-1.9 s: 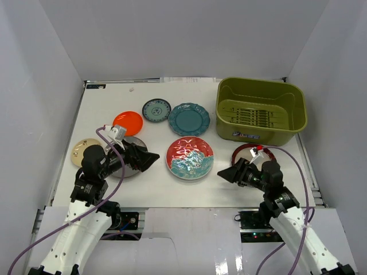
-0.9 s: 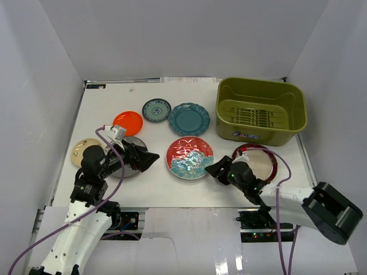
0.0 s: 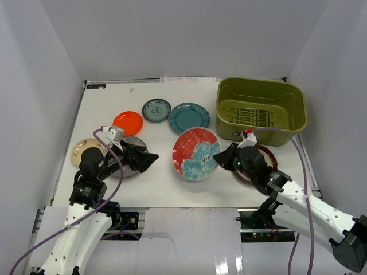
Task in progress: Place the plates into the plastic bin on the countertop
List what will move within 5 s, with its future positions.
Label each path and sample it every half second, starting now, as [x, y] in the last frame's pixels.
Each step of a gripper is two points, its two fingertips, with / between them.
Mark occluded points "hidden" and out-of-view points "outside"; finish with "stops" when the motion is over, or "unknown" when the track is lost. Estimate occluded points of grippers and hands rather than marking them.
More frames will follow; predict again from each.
red and teal floral plate: [197, 154] [253, 87] [253, 102] [250, 112] [249, 115] stops
cream plate with dark red rim: [255, 164] [255, 164] [255, 164] [255, 164] [255, 164] [255, 164] [249, 166] [213, 169] [201, 173] [201, 166] [227, 121]
robot's left gripper: [146, 148]/[158, 154] [146, 148]/[157, 156] [147, 150]/[159, 157] [166, 157]/[177, 159] [207, 172]/[219, 175] [224, 163]/[234, 163] [234, 159]/[234, 159] [191, 166]/[192, 166] [178, 170]/[178, 170] [181, 170]/[181, 170] [149, 136]/[162, 139]
robot's right gripper: [214, 155]/[215, 155] [272, 83]/[272, 84] [268, 108]/[269, 108] [264, 113]/[267, 116] [261, 109]/[276, 117] [256, 109]/[272, 117] [251, 120]/[266, 126] [238, 153]/[251, 156] [221, 177]/[231, 180] [219, 176]/[219, 176] [235, 111]/[235, 111]

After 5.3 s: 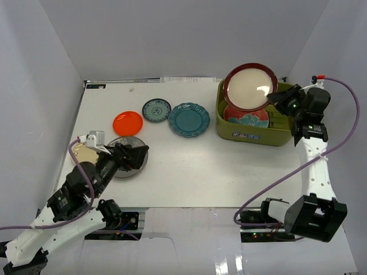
cream plate with dark red rim: [251, 87] [254, 109] [254, 116] [252, 118] [249, 117] stops
grey reindeer plate: [125, 156] [125, 156] [125, 156] [125, 156] [125, 156] [131, 159] [148, 153] [220, 90] [262, 96] [257, 113] [253, 115]
robot's left gripper: [132, 145]/[148, 145] [134, 150]/[152, 152] [134, 150]/[152, 151] [134, 150]/[152, 151] [124, 147]/[142, 146] [123, 146]/[141, 144] [122, 146]/[141, 143] [132, 146]/[149, 144] [159, 151]/[174, 148] [166, 146]/[181, 141] [169, 130]/[179, 123]
robot's right gripper: [268, 95]/[269, 96] [271, 113]/[272, 114] [272, 117]/[275, 120] [273, 102]/[288, 112] [174, 145]/[185, 145] [139, 153]/[145, 155] [161, 162]/[162, 162] [236, 96]/[236, 97] [278, 109]/[278, 110] [272, 114]/[274, 116] [274, 105]/[285, 118]

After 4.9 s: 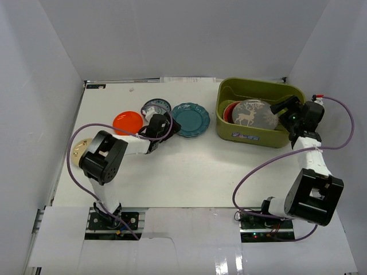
teal scalloped plate: [189, 120] [189, 120] [185, 130] [181, 148] [180, 159] [185, 164] [217, 135] [250, 105] [254, 110] [254, 115] [250, 114]
robot's left gripper: [167, 133]/[179, 126] [175, 127]/[178, 124] [168, 136]/[169, 136] [162, 151]/[163, 151] [161, 160]/[162, 160] [167, 161]/[167, 161] [161, 144]/[169, 144] [137, 136]/[153, 140] [136, 144]/[152, 145] stops
robot's right gripper: [272, 106]/[282, 118] [272, 110]/[283, 121] [246, 122]/[256, 128] [209, 165]/[219, 166] [203, 170]/[210, 168] [202, 162]/[205, 163] [205, 140]/[206, 140] [266, 103]/[266, 103] [272, 114]/[273, 115] [269, 115]/[276, 123] [266, 97]/[280, 107]

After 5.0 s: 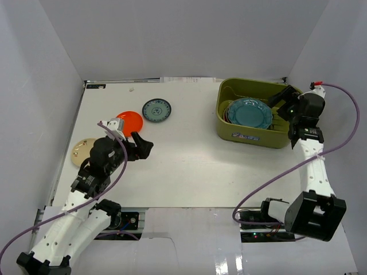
small blue patterned plate: [157, 111] [157, 111] [157, 111] [157, 109] [159, 106] [233, 94] [252, 109] [249, 115] hidden hidden hidden
orange plate: [128, 124] [128, 124] [128, 124] [128, 123] [130, 119] [164, 101] [220, 96] [247, 107] [252, 112] [248, 111] [248, 111]
robot's left gripper: [135, 144]/[152, 143] [130, 142]/[143, 132] [117, 145]/[123, 134] [119, 131]/[121, 128] [119, 126]/[119, 126] [140, 103]/[140, 103] [204, 95]/[204, 95] [237, 103]/[237, 103] [234, 112]/[247, 110] [193, 83]/[213, 84] [111, 127]/[127, 126]
robot's right gripper: [269, 98]/[283, 109] [193, 119]/[201, 119] [163, 111]/[176, 111] [165, 111]/[173, 112] [173, 110]/[173, 110] [251, 77]/[251, 77] [269, 116]/[273, 119] [289, 97]/[296, 104] [277, 94]/[286, 99] [208, 118]/[216, 118] [127, 144]/[136, 142]

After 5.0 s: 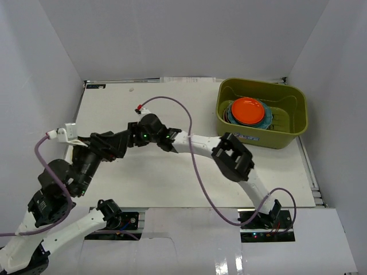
small beige plate: hidden [87, 152] [87, 152] [87, 152] [87, 152] [93, 145] [123, 133] [164, 130] [217, 95] [251, 105] [249, 110]
robot's left gripper: [113, 130]/[129, 129] [113, 146]/[131, 142] [117, 132]/[137, 124] [80, 154]/[87, 135] [95, 176]/[94, 159] [94, 159]/[94, 159] [120, 145]/[120, 145] [153, 138]/[153, 138] [159, 137]/[166, 138] [163, 149]/[172, 152] [161, 147]/[171, 150]
robot's right gripper: [123, 142]/[132, 141] [109, 144]/[116, 146] [125, 142]/[131, 143] [143, 156]/[149, 156] [149, 161]/[154, 159] [153, 155]/[157, 154] [162, 132]/[174, 128] [172, 135]/[185, 131] [221, 102]/[222, 103] [259, 109]/[262, 111] [263, 105]/[277, 115]

